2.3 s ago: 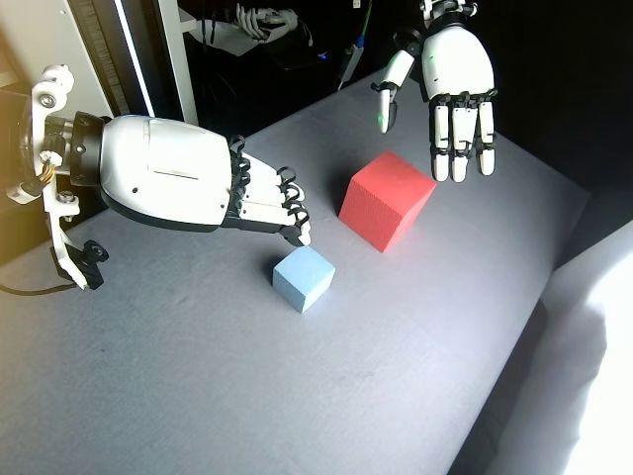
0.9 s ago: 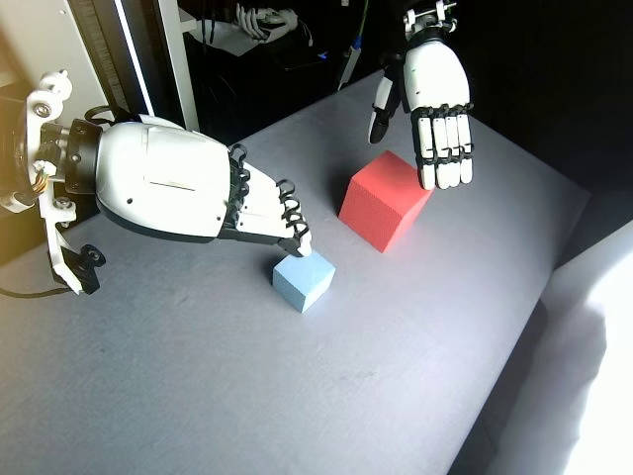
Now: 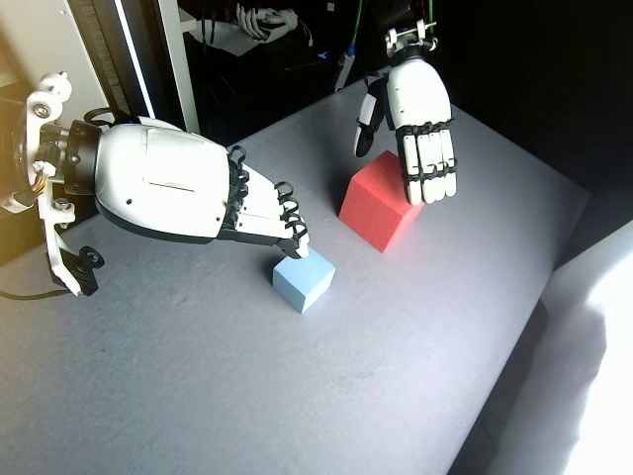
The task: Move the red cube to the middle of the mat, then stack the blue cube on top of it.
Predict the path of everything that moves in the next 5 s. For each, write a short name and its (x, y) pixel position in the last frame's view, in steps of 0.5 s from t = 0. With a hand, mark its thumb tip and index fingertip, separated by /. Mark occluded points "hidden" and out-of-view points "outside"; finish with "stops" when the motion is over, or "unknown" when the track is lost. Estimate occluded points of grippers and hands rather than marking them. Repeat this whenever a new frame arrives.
red cube: (387, 201) (387, 201) (385, 201) (384, 202) (384, 202) (389, 199) (407, 193) (428, 188) (400, 195) (381, 203) (378, 212)
right robot hand: (359, 156)/(415, 204) (362, 168)/(421, 217) (363, 175)/(419, 226) (365, 176)/(416, 229) (367, 176)/(415, 229) (374, 173)/(420, 227) (391, 163)/(446, 221) (407, 154)/(477, 213) (382, 162)/(442, 223) (366, 171)/(417, 234) (362, 182)/(409, 245)

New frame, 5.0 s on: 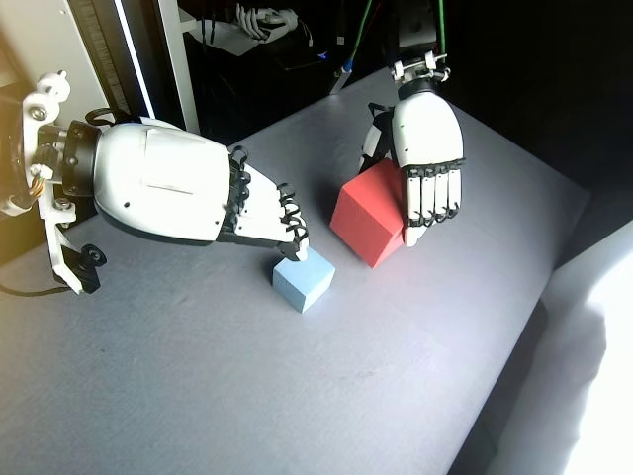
red cube: (378, 212) (376, 213) (373, 215) (367, 220) (364, 222) (363, 222) (365, 221) (370, 220) stops
left robot hand: (240, 182)/(296, 220) (249, 184)/(303, 231) (256, 188)/(309, 240) (266, 195)/(316, 246) (280, 202)/(329, 266) (280, 209)/(325, 273) (281, 218)/(321, 282) (288, 225)/(325, 290) (295, 229)/(331, 292) (297, 236)/(334, 289) (298, 243)/(338, 287)
right robot hand: (362, 182)/(409, 245) (359, 184)/(409, 246) (355, 187)/(408, 247) (347, 192)/(412, 249) (339, 196)/(415, 249) (337, 195)/(413, 249) (339, 190)/(417, 243) (352, 181)/(437, 232) (367, 170)/(452, 219) (377, 155)/(446, 206) (388, 140)/(440, 193)

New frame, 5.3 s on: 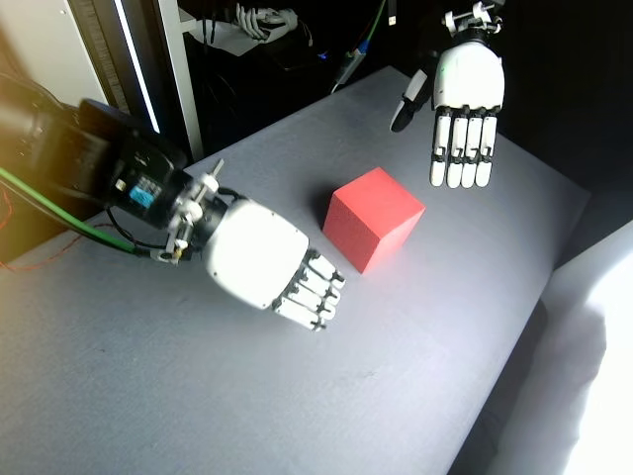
light blue cube: hidden hidden (306, 274) (320, 265) (358, 238) hidden hidden hidden hidden hidden hidden
left robot hand: (300, 247)/(340, 285) (295, 252)/(336, 288) (291, 256)/(332, 292) (303, 247)/(343, 282) (345, 205)/(393, 239) (372, 151)/(424, 163) (379, 161)/(428, 178) (375, 166)/(422, 184) (368, 166)/(416, 187) (366, 161)/(432, 189) (373, 151)/(442, 189)
right robot hand: (394, 131)/(436, 185) (399, 132)/(453, 186) (404, 133)/(469, 187) (407, 131)/(480, 177) (391, 121)/(444, 169) (391, 115)/(439, 169) (399, 121)/(446, 172) stops

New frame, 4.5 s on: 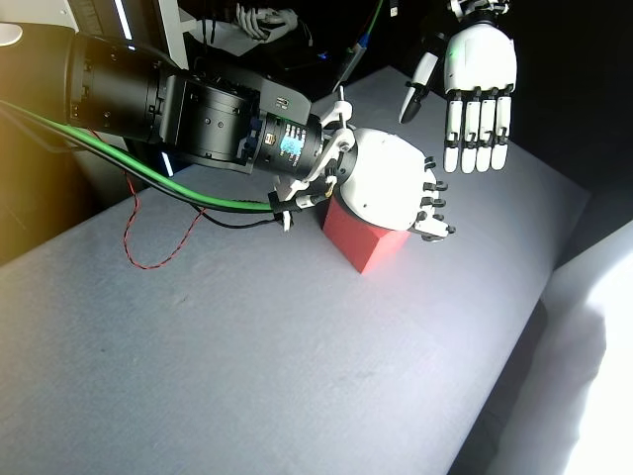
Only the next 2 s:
left robot hand: (366, 161)/(432, 189) (373, 151)/(442, 189) (374, 141)/(444, 187) (359, 129)/(431, 193) (328, 170)/(405, 238)

